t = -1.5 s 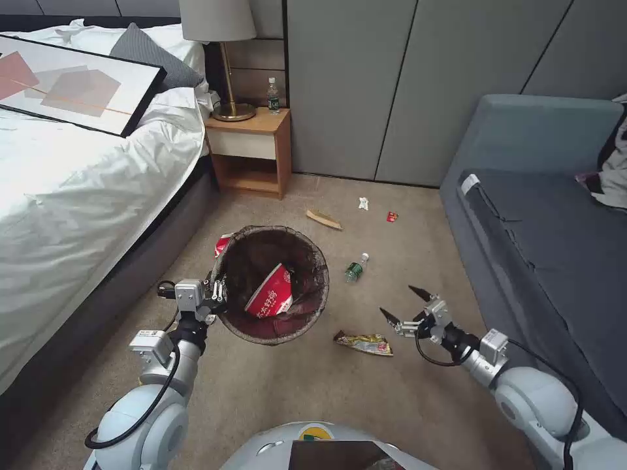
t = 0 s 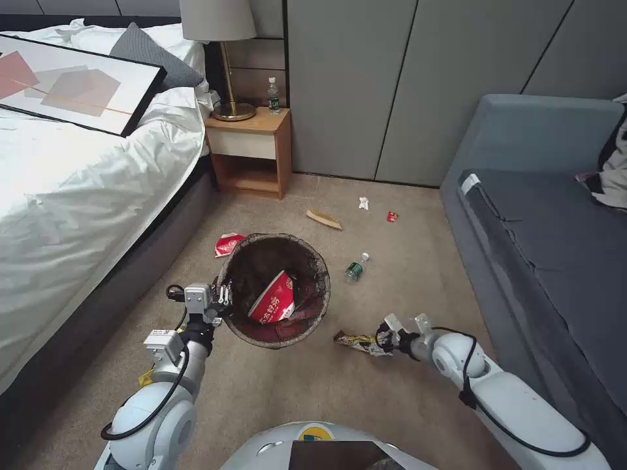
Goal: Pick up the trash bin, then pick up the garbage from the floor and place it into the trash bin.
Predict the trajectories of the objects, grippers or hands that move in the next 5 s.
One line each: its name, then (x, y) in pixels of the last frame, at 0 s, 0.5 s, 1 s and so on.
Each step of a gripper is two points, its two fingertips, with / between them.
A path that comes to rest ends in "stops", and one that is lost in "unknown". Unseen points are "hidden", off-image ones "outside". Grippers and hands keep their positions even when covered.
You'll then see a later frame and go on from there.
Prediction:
yellow snack wrapper: (364, 343) (364, 343) (364, 343) (364, 343) (364, 343) (364, 343) (362, 341) (367, 325) (374, 305) (381, 273) (345, 253)
robot's right gripper: (385, 333)/(363, 347) (381, 328)/(359, 341) (383, 332)/(361, 346) (383, 332)/(361, 346) (382, 334)/(362, 347) (382, 335)/(362, 348) (375, 337)/(362, 345) (370, 338)/(369, 338) (377, 317)/(377, 317) (390, 278)/(390, 278) (354, 255)/(354, 255)

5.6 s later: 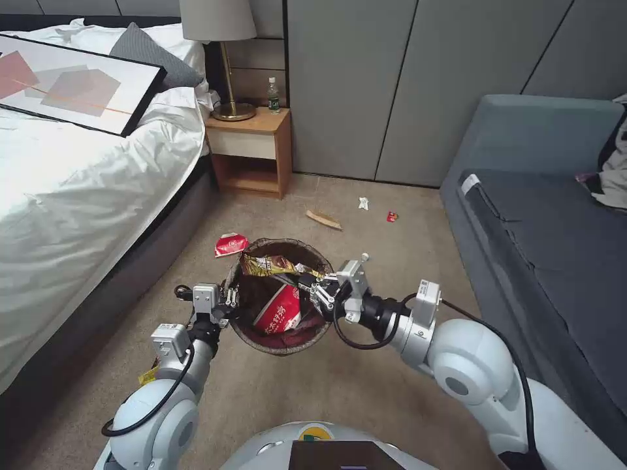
round trash bin with dark liner: (280, 297) (280, 297) (281, 298) (281, 297) (280, 295) (279, 293) (274, 290) (270, 287) stops
yellow snack wrapper: (281, 267) (278, 283) (281, 303) (283, 310) (283, 306) (281, 303) (276, 300) (271, 297) stops
plastic water bottle with green label: (357, 268) (357, 268) (357, 268) (357, 268) (357, 268) (357, 268) (357, 268) (357, 268) (357, 269) (358, 275) (361, 288)
flattened red paper package: (279, 310) (279, 310) (280, 310) (280, 309) (279, 306) (277, 303) (273, 300) (268, 297) stops
robot's left gripper: (238, 273)/(241, 273) (240, 274)/(243, 274) (239, 274)/(242, 274) (240, 274)/(243, 274) (238, 273)/(241, 273) (234, 268)/(237, 268) (225, 265)/(228, 265) stops
robot's right gripper: (292, 277)/(292, 277) (293, 276)/(284, 286) (305, 267)/(280, 294) (316, 254)/(286, 285) (367, 229)/(332, 248) (430, 233)/(386, 244) (442, 261)/(398, 264) (448, 275)/(404, 276) (447, 273)/(402, 274) (440, 273)/(397, 274) (440, 273)/(397, 274)

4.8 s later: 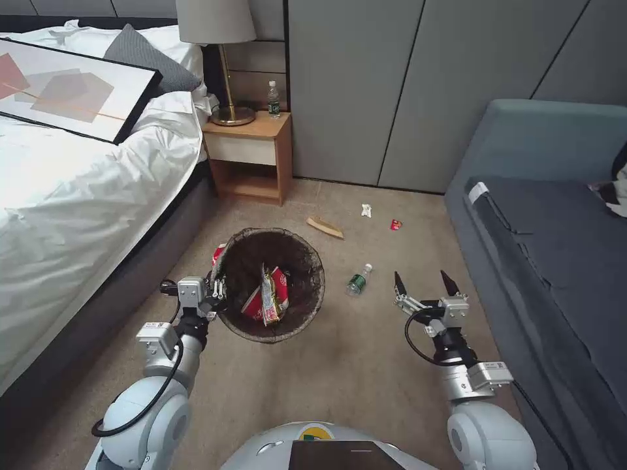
plastic water bottle with green label: (360, 280) (363, 299) (367, 318) (369, 327) stops
robot's right gripper: (440, 273)/(397, 274) (440, 273)/(397, 274) (440, 274)/(397, 274) (436, 282)/(394, 283) (421, 304)/(385, 301) (412, 315)/(380, 307) (402, 329)/(373, 316) (393, 334)/(365, 321) (384, 333)/(356, 321) (379, 335)/(356, 324) (373, 334)/(361, 328)

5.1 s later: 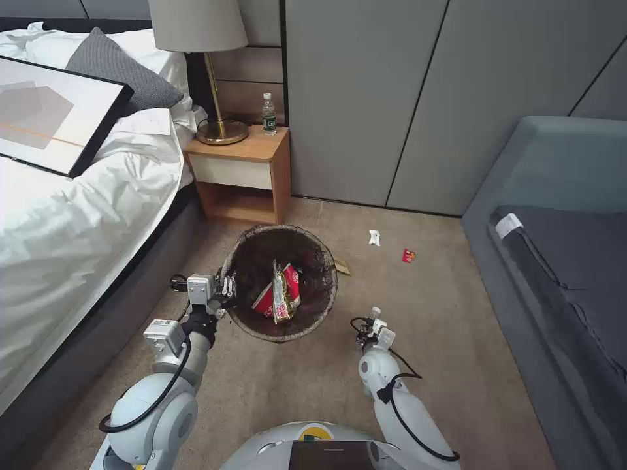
plastic water bottle with green label: (369, 331) (382, 301) (379, 261) (343, 247) (304, 256) (296, 276) (288, 296) (281, 303) (273, 303) (271, 303) (268, 305)
flattened red paper package: (278, 292) (277, 291) (275, 293) (277, 298) (279, 302) (280, 304) (280, 306) (281, 308) (281, 308) (281, 306) (281, 303)
robot's right gripper: (372, 333)/(362, 329) (384, 300)/(375, 299) (383, 262)/(373, 265) (349, 240)/(341, 248) (286, 256)/(278, 267) (280, 269)/(271, 281) (287, 254)/(262, 288) (303, 235)/(272, 271) (353, 210)/(315, 233) (424, 220)/(380, 229) (454, 246)/(406, 249)

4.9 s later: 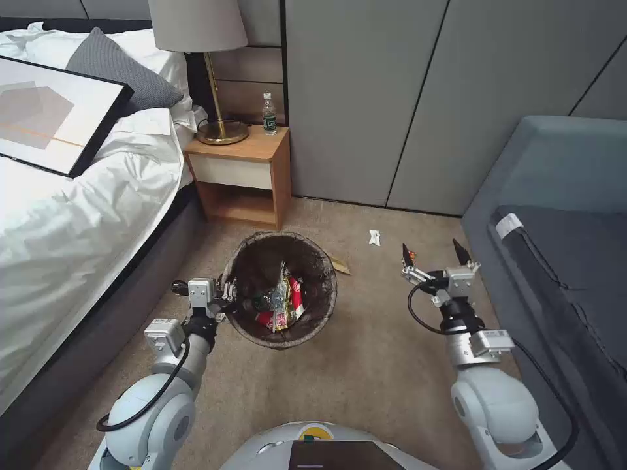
plastic water bottle with green label: (269, 303) (263, 314) (261, 314) (260, 312) (259, 311) stops
robot's right gripper: (453, 242)/(406, 246) (461, 246)/(412, 249) (458, 246)/(410, 249) (450, 250)/(404, 253) (447, 251)/(401, 253) (441, 251)/(397, 254) (441, 251)/(396, 254) (439, 251)/(394, 254) (438, 251)/(393, 254) (428, 272)/(389, 278) (413, 296)/(379, 302)

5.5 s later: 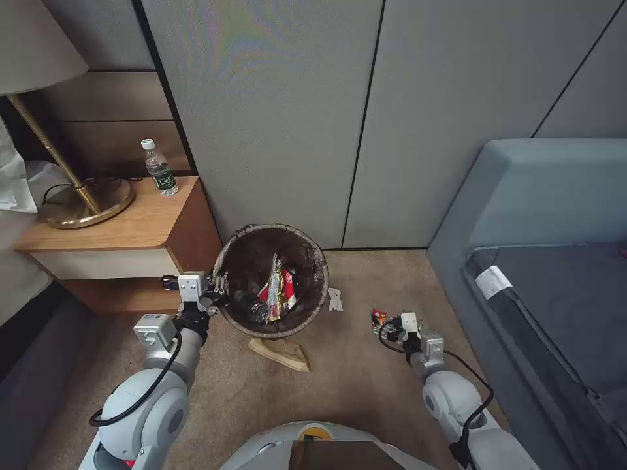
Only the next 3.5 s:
robot's right gripper: (403, 313)/(372, 316) (406, 321)/(376, 322) (406, 320)/(377, 320) (403, 315)/(374, 315) (396, 316)/(368, 317) (394, 318)/(366, 318) stops

